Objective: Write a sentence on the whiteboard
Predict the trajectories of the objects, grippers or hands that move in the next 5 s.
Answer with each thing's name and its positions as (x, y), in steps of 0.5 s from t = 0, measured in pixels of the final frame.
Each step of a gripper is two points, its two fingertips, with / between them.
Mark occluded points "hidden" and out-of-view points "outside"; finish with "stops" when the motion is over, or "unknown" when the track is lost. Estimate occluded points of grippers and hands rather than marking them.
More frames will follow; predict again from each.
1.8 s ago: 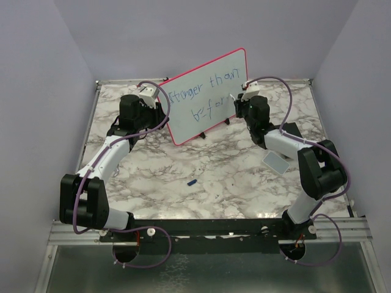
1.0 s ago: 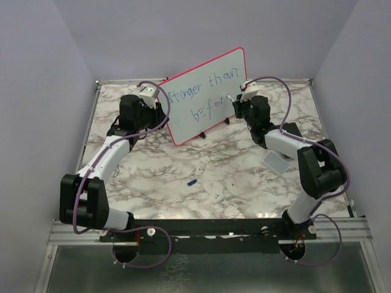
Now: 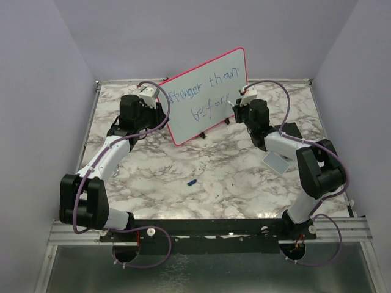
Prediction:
white marker pen: (235, 107) (237, 107) (239, 107) (240, 106) (240, 106) (240, 106) (244, 106) (249, 115) (253, 129) (252, 136) (252, 137)
robot's left gripper: (164, 117)/(169, 118) (165, 117)/(169, 118) (165, 117)/(169, 118) (165, 117)/(169, 118) (165, 117)/(169, 118) (165, 117)/(169, 118) (159, 114)/(173, 118) (147, 128)/(165, 133) (183, 155)/(198, 163) (188, 180)/(200, 188) (191, 181)/(200, 187)
robot's right gripper: (234, 107)/(235, 107) (237, 106)/(238, 105) (239, 107)/(240, 107) (240, 106)/(241, 106) (240, 106)/(241, 106) (240, 106)/(241, 106) (244, 107)/(245, 107) (251, 114)/(252, 113) (251, 127)/(252, 127) (250, 135)/(251, 135) (250, 136)/(251, 135)

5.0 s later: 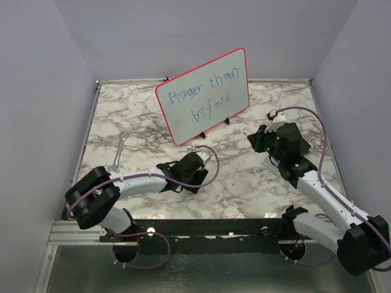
white marker pen: (252, 137) (251, 137) (247, 146) (236, 157) (228, 171) (225, 176) (223, 177) (223, 177) stops
robot's left gripper: (191, 181)/(200, 187) (192, 184)/(197, 187) (192, 186)/(193, 187) (192, 166)/(193, 167) (188, 170)/(189, 170) (197, 181)/(197, 182) (200, 187)/(200, 188) stops
robot's right gripper: (250, 136)/(251, 135) (249, 136)/(250, 136) (243, 144)/(243, 144) (233, 158)/(234, 157) (232, 170)/(233, 169) (231, 172)/(231, 172) (231, 173)/(231, 173) (230, 173)/(230, 173) (228, 175)/(228, 175) stops

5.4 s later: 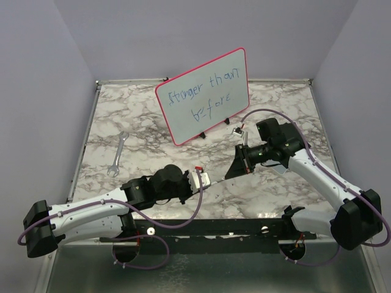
white marker pen: (221, 180) (220, 180) (220, 181) (219, 185) (217, 189) (218, 187) hidden hidden hidden (218, 179) (224, 164)
blue marker cap: (206, 186) (206, 186) (206, 186) (206, 191) (205, 195) hidden hidden hidden hidden (210, 186) (213, 167)
robot's left gripper: (202, 189)/(202, 190) (203, 187)/(203, 188) (203, 188)/(204, 189) (205, 189)/(206, 190) (203, 194)/(203, 195) (208, 194)/(208, 195) (210, 196)/(210, 197) (211, 197)/(211, 197) (208, 192)/(210, 194) (200, 186)/(204, 190) (185, 162)/(195, 166)
robot's right gripper: (226, 177)/(226, 177) (225, 177)/(225, 177) (224, 178)/(224, 178) (222, 181)/(222, 181) (217, 186)/(218, 186) (218, 186)/(219, 185) (217, 188)/(218, 188) (216, 189)/(217, 188) (214, 190)/(215, 190) (213, 188)/(214, 188) (222, 164)/(223, 164)

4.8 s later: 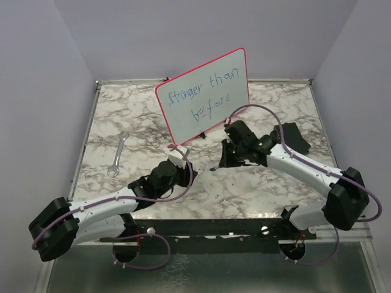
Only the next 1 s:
robot's left gripper: (189, 168)/(197, 172) (170, 152)/(189, 154) (124, 125)/(144, 118)
robot's right gripper: (221, 166)/(222, 166) (218, 159)/(229, 160) (249, 129)/(267, 132)

